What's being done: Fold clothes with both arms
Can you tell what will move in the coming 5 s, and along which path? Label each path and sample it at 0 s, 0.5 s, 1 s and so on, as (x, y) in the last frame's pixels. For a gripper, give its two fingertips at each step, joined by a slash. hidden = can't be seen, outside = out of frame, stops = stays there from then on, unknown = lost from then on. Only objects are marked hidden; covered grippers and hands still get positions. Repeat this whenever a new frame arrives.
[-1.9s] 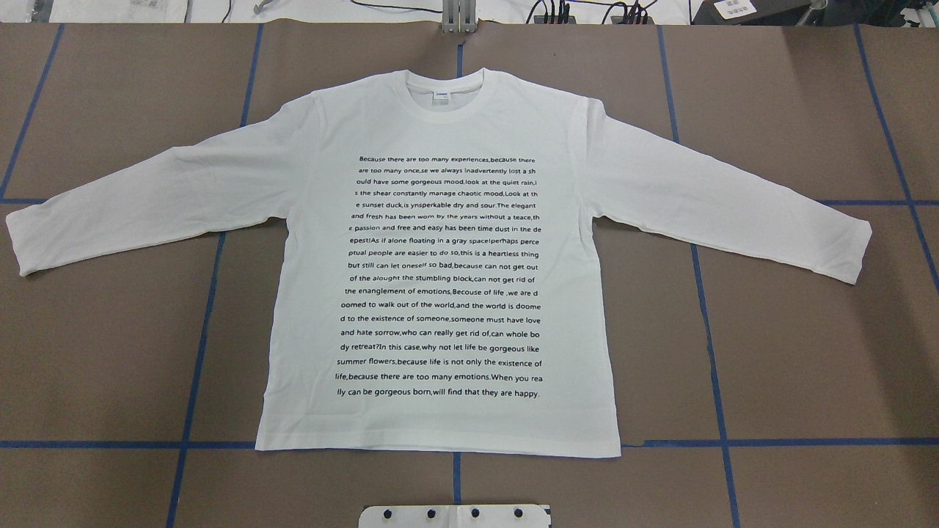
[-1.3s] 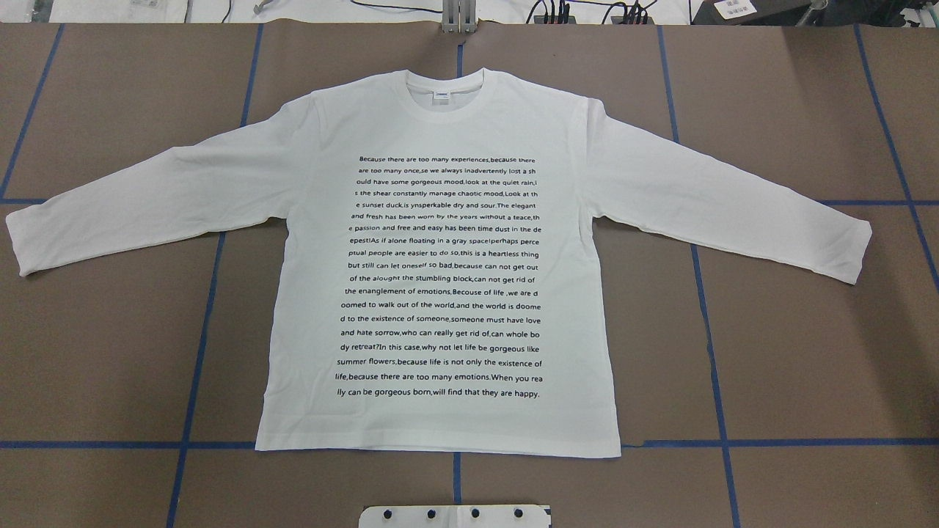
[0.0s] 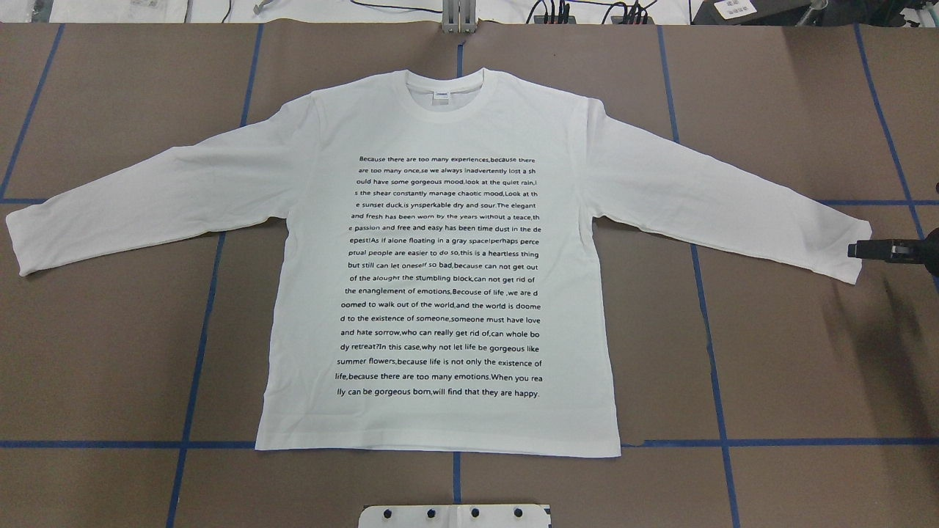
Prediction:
white long-sleeved shirt: (439, 252) (439, 252) (439, 252) (438, 252) (430, 251) (419, 251) (407, 253) (396, 256) stops
robot's left gripper: outside outside outside outside outside outside outside outside outside outside outside/(11, 228)
robot's right gripper: (851, 251)/(899, 254) (847, 267)/(880, 270) (850, 266)/(857, 267) (841, 246)/(841, 246) (770, 160)/(770, 160) (617, 92)/(618, 92) (415, 77)/(415, 77) (319, 95)/(332, 97) (310, 91)/(362, 104) (438, 63)/(499, 74) (629, 61)/(690, 60)

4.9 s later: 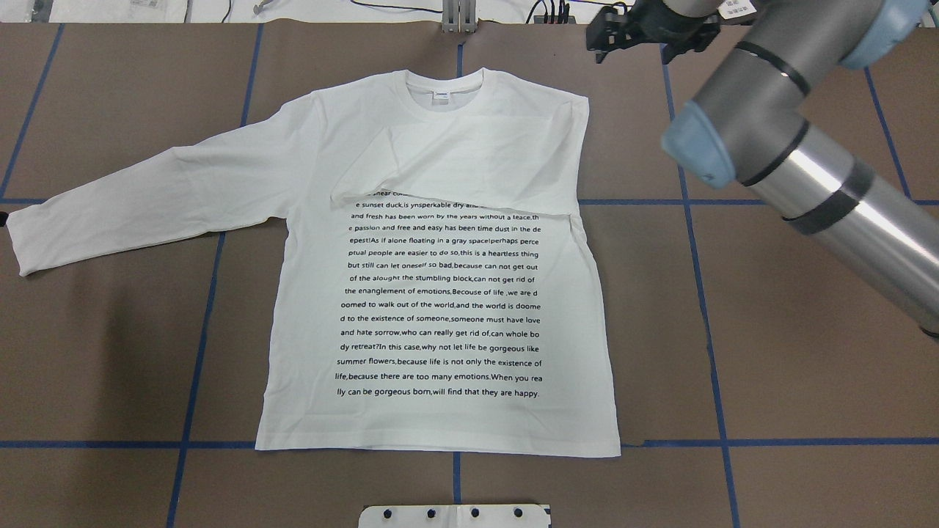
white long-sleeved shirt: (390, 257) (390, 257) (390, 257) (391, 257) (392, 257) (404, 256) (416, 255) (431, 261) (437, 267) stops
robot's left gripper: outside/(3, 218) outside/(30, 258) (9, 249)/(44, 278) (26, 261)/(41, 274) (43, 256)/(43, 256) (81, 186)/(82, 187) (185, 83)/(186, 83) (339, 71)/(340, 71) (467, 130)/(468, 130) (495, 180)/(523, 181) (389, 219)/(445, 233)
robot's right gripper: (594, 58)/(655, 59) (696, 73)/(758, 69) (705, 77)/(766, 72) (705, 77)/(766, 72) (705, 77)/(766, 72) (707, 80)/(769, 75) (709, 81)/(770, 77) (709, 81)/(771, 77) (709, 81)/(770, 77) (703, 85)/(764, 84) (660, 178)/(722, 184)

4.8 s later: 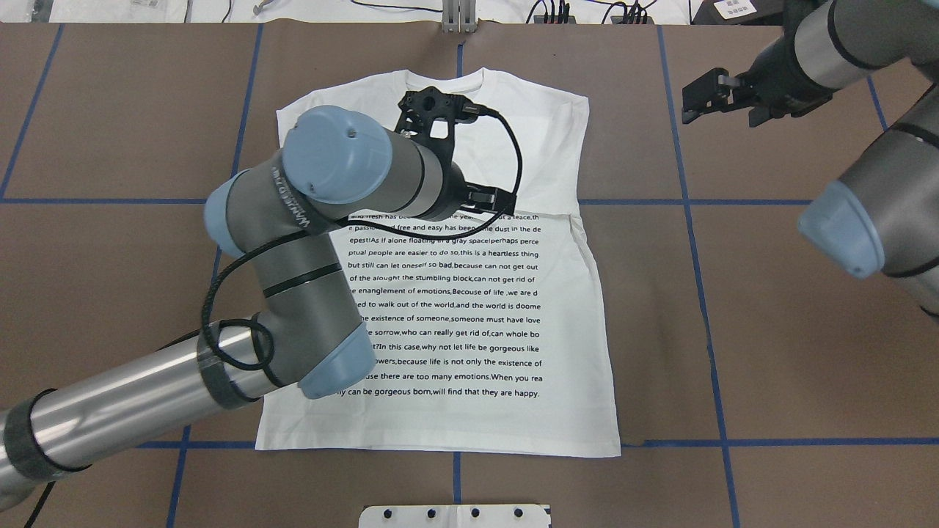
robot's left gripper: (452, 198)/(501, 206) (322, 250)/(378, 265) (254, 355)/(307, 368) (248, 425)/(302, 434) (257, 433)/(296, 439) (264, 434)/(294, 439) (275, 433)/(284, 435) (287, 430)/(288, 430) stops
robot's right gripper: (684, 120)/(746, 123) (636, 263)/(700, 271) (625, 381)/(690, 388) (627, 398)/(693, 404) (627, 399)/(692, 405) (626, 400)/(692, 407) (621, 410)/(685, 415) (613, 426)/(657, 431) (594, 443)/(633, 448) (593, 442)/(625, 445) (607, 439)/(609, 440)

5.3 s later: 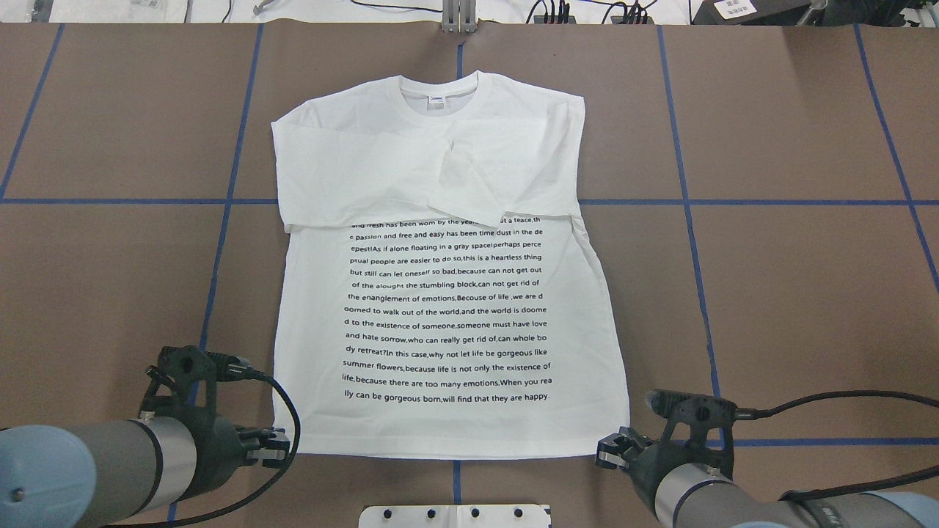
white long-sleeved shirt: (443, 274) (442, 302) (433, 238) (434, 221) (433, 215) (431, 215) (430, 216) (430, 216) (430, 216) (428, 213) (415, 199)
robot's left gripper: (281, 436)/(281, 436) (249, 429)/(250, 429) (251, 264)/(252, 264) (268, 142)/(269, 142) (295, 126)/(296, 126) (286, 131)/(296, 134) (250, 150)/(294, 166) (251, 245)/(300, 258) (279, 292)/(321, 299) (302, 296)/(304, 296) (258, 231)/(260, 231)
robot's right gripper: (621, 434)/(623, 434) (676, 411)/(678, 411) (649, 267)/(651, 267) (616, 143)/(617, 143) (573, 102)/(574, 102) (569, 109)/(572, 109) (544, 102)/(583, 107) (536, 101)/(590, 107) (535, 99)/(590, 106) (534, 100)/(589, 106) (524, 108)/(579, 115)

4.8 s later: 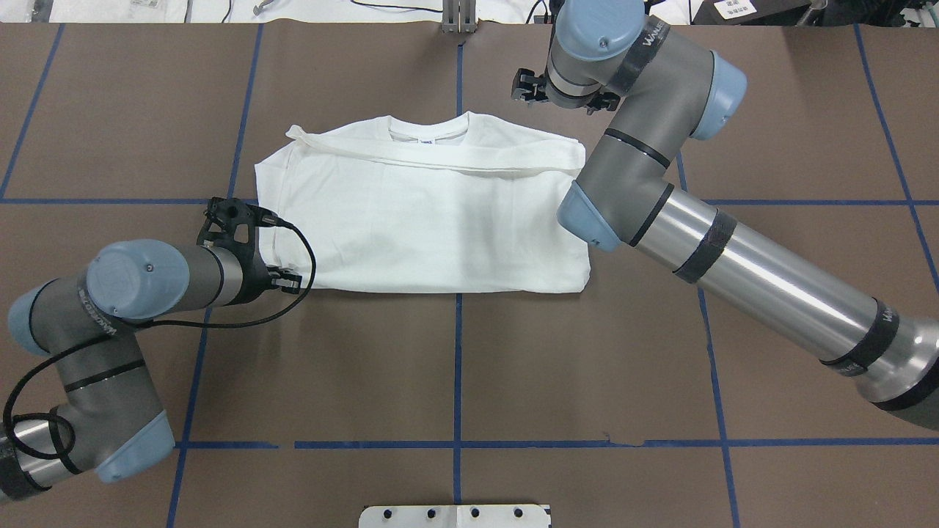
white long-sleeved shirt: (425, 208) (403, 188) (388, 174) (379, 165) (373, 158) (373, 158) (373, 158) (373, 158) (375, 159) (391, 176) (416, 216)
robot's left gripper: (288, 274)/(289, 274) (238, 171)/(239, 171) (248, 100)/(250, 100) (245, 66)/(263, 72) (221, 64)/(269, 80) (219, 66)/(267, 81) (219, 66)/(267, 81) (215, 68)/(264, 83) stops
robot's right gripper: (531, 103)/(586, 109) (518, 114)/(573, 120) (500, 134)/(554, 143) (482, 166)/(533, 177) (482, 196)/(522, 211) (485, 215)/(522, 230) (493, 222)/(517, 231) (492, 218)/(515, 226) (503, 214)/(505, 215) (527, 231)/(530, 232) (511, 320)/(514, 321)

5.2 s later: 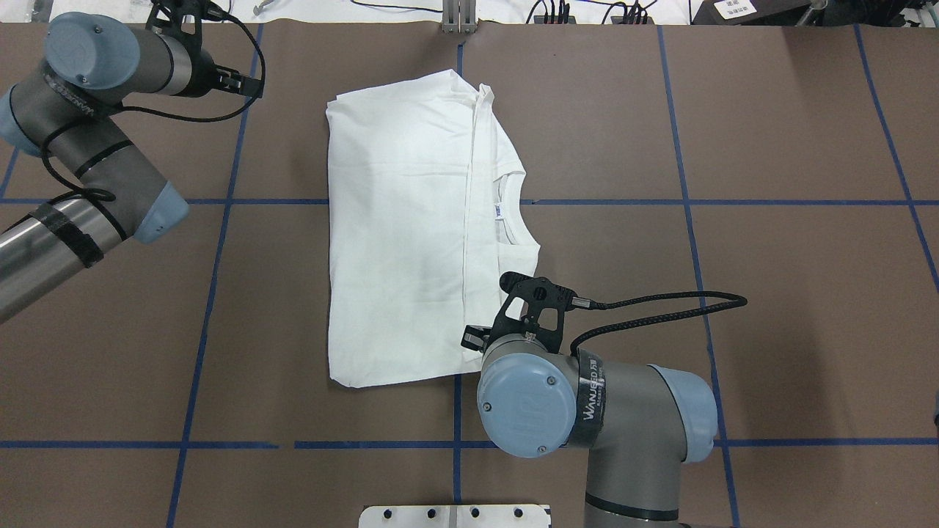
white long-sleeved shirt: (425, 232) (425, 232) (425, 232) (426, 232) (431, 234) (445, 237) (461, 242) (481, 251) stops
robot's left gripper: (210, 73)/(259, 88) (208, 83)/(257, 99) (209, 85)/(257, 101) (209, 84)/(257, 100) (209, 84)/(257, 100) (209, 84)/(257, 100) (210, 84)/(258, 100) (210, 85)/(259, 101) (212, 85)/(260, 101) (213, 85)/(261, 101) (258, 128)/(306, 133)
robot's right gripper: (505, 334)/(511, 336) (483, 290)/(525, 298) (450, 280)/(504, 281) (452, 284)/(503, 281) (470, 289)/(507, 283) (494, 283)/(498, 282) (513, 278)/(515, 277) (564, 279)/(571, 278) (558, 267)/(594, 263) (605, 247)/(606, 247) (584, 236)/(599, 235)

